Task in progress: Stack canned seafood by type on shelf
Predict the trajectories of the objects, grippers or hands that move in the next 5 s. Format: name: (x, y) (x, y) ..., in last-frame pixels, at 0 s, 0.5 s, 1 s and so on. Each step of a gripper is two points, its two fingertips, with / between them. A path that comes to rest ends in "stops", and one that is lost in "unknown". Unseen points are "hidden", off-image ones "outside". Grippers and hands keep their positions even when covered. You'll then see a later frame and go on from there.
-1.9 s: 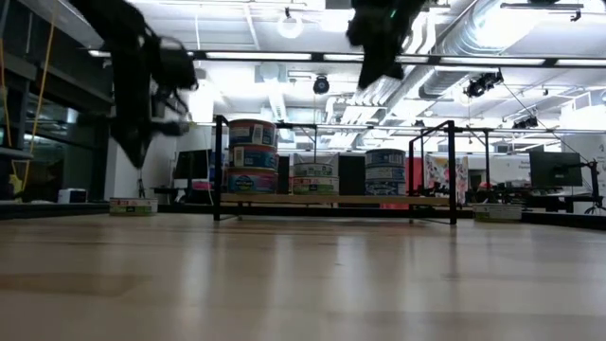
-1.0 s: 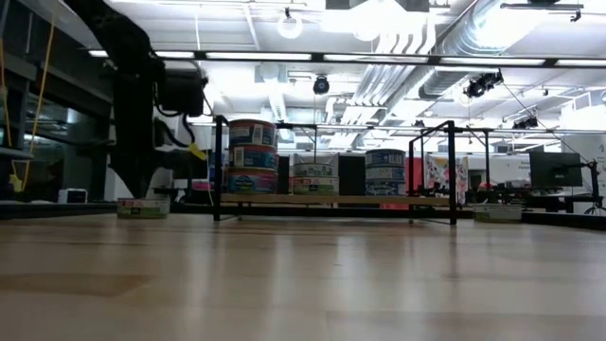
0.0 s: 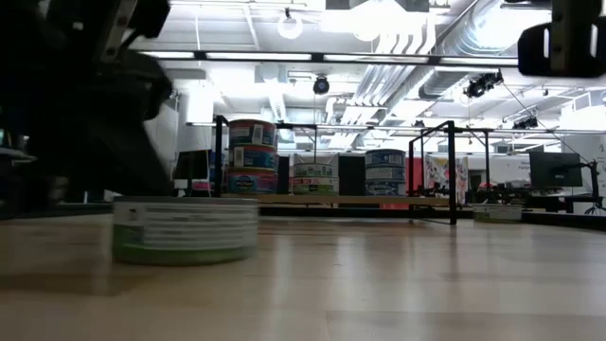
green and white tuna can: (186, 230) (224, 236) (217, 233) (187, 193) (182, 183) (189, 182) (195, 178) (199, 181) (209, 180) (211, 181) (204, 183)
robot's left gripper: (136, 210)/(136, 210) (160, 160)/(160, 160) (166, 168)/(166, 168) (148, 173)/(148, 173) (128, 179)/(128, 179) (145, 170)/(145, 170) (123, 224)/(123, 224) (99, 218)/(99, 218) (94, 220)/(94, 220) (95, 218)/(95, 218) (37, 217)/(37, 217)
robot's right gripper: outside (374, 225)/(374, 225) (301, 226)/(301, 226) (257, 154)/(257, 154) (235, 120)/(235, 120) (216, 101)/(216, 101) (212, 97)/(212, 97) outside outside (184, 12)/(268, 95) (163, 139)/(253, 176)

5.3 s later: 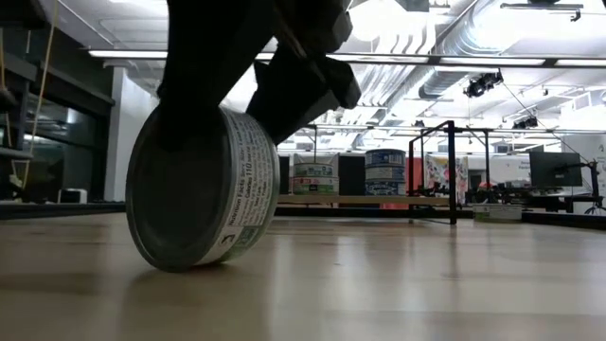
green and white tuna can: (203, 185) (474, 185) (429, 152) (324, 136) (319, 149) (314, 158) (316, 159) (317, 160) (314, 159) (313, 162) (314, 164)
robot's right gripper: (171, 146)/(233, 168) (452, 137)/(445, 139) (371, 101)/(384, 125) (319, 124)/(324, 137) (321, 140)/(328, 152) (313, 151)/(320, 163) (315, 152)/(323, 167) (301, 140)/(318, 173) (292, 134)/(314, 165) (289, 135)/(314, 163) (282, 126)/(313, 155)

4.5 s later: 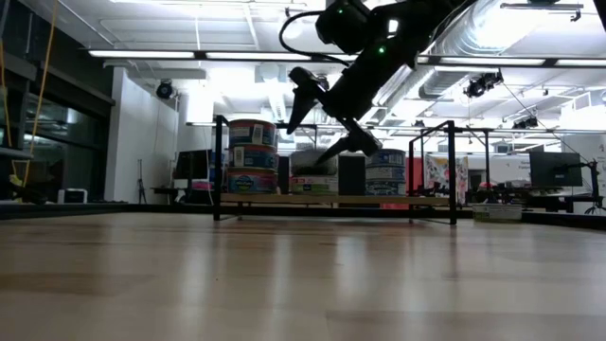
green and white tuna can: (497, 213) (497, 213) (497, 213) (497, 213) (497, 213) (497, 213) (497, 213) (500, 213) (517, 214) (537, 215) (544, 217)
robot's left gripper: outside outside outside outside (164, 145)/(164, 145) (191, 74)/(191, 74) (155, 17)/(155, 17) (158, 9)/(158, 9) stops
robot's right gripper: (289, 135)/(314, 163) (282, 126)/(313, 155) (467, 176)/(508, 190) outside (508, 176)/(508, 176) (482, 152)/(482, 152) (498, 181)/(498, 181) (496, 207)/(496, 207) (530, 208)/(530, 208) (564, 209)/(564, 209) (561, 210)/(561, 210)

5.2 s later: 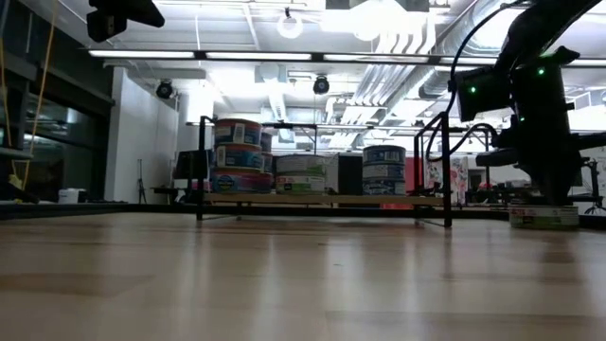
green and white tuna can: (300, 165) (286, 163) (280, 162) (275, 162) (275, 162) (279, 163) (285, 164) stops
green and white tuna can: (544, 217) (555, 220) hidden hidden (482, 225) (448, 221) (447, 220) (370, 221) (273, 222) (254, 223) (247, 223)
black-framed wooden shelf with cans: (324, 174) (313, 172) (309, 172) (305, 171) (305, 171) (307, 171) stops
robot's left gripper: (160, 11)/(160, 11) (161, 13)/(161, 12) (161, 12)/(161, 12) (161, 12)/(161, 12) (170, 6)/(170, 6) (170, 6)/(170, 6) (170, 6)/(170, 6) (176, 14)/(176, 14) (229, 71)/(229, 71) (214, 117)/(214, 117) (210, 166)/(210, 166)
robot's right gripper: (559, 211)/(559, 211) (576, 214)/(576, 214) outside outside (468, 235)/(468, 235) (422, 216)/(422, 216) (441, 216)/(441, 216) (386, 210)/(386, 210) (244, 181)/(244, 181) (389, 168)/(389, 168) (322, 212)/(322, 212)

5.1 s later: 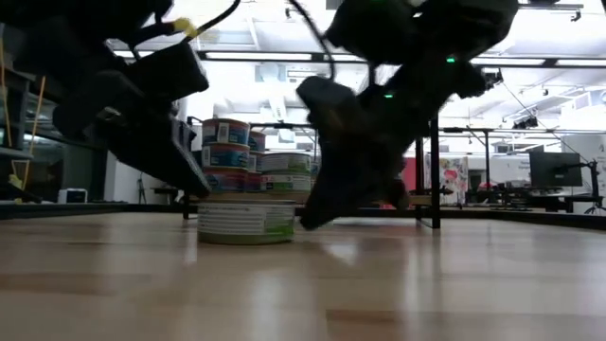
green and white tuna can: (246, 223) (205, 223) (192, 194) (192, 193) (191, 191) (190, 189) (190, 189) (191, 189) (237, 154) (312, 96) (295, 110)
robot's left gripper: (202, 178)/(202, 178) (202, 198)/(202, 198) (212, 192)/(212, 192) (206, 180)/(206, 180) (168, 200)/(168, 200) (129, 147)/(129, 147) (64, 113)/(64, 113) (61, 122)/(61, 122) (86, 91)/(86, 91) (123, 107)/(123, 107) (108, 105)/(107, 104)
robot's right gripper: (304, 223)/(304, 223) (261, 209)/(261, 209) (228, 167)/(228, 167) (219, 150)/(219, 150) (218, 123)/(218, 123) (200, 37)/(203, 59) (199, 77)/(184, 107) (220, 151)/(193, 158) (225, 141)/(216, 145) (312, 78)/(313, 74) (291, 103)/(293, 97)

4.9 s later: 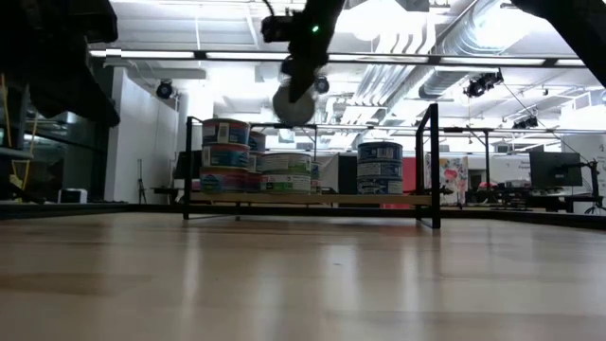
green and white tuna can: (294, 104) (299, 134) (303, 147) (323, 166) (342, 185) (358, 200) stops
robot's left gripper: (113, 106)/(113, 106) (117, 105)/(117, 105) (120, 106)/(120, 106) (119, 108)/(119, 108) (118, 109)/(118, 109) (113, 111)/(113, 111) (108, 112)/(108, 112) (103, 114)/(103, 114) stops
robot's right gripper: (296, 98)/(299, 93) (298, 130)/(301, 123) (300, 143)/(302, 135) (293, 150)/(297, 137) (276, 104)/(284, 99) (314, 106)/(325, 110) (334, 148)/(346, 154) (340, 172)/(349, 172) (339, 172)/(351, 173) (348, 184)/(361, 181) (346, 191)/(355, 185)

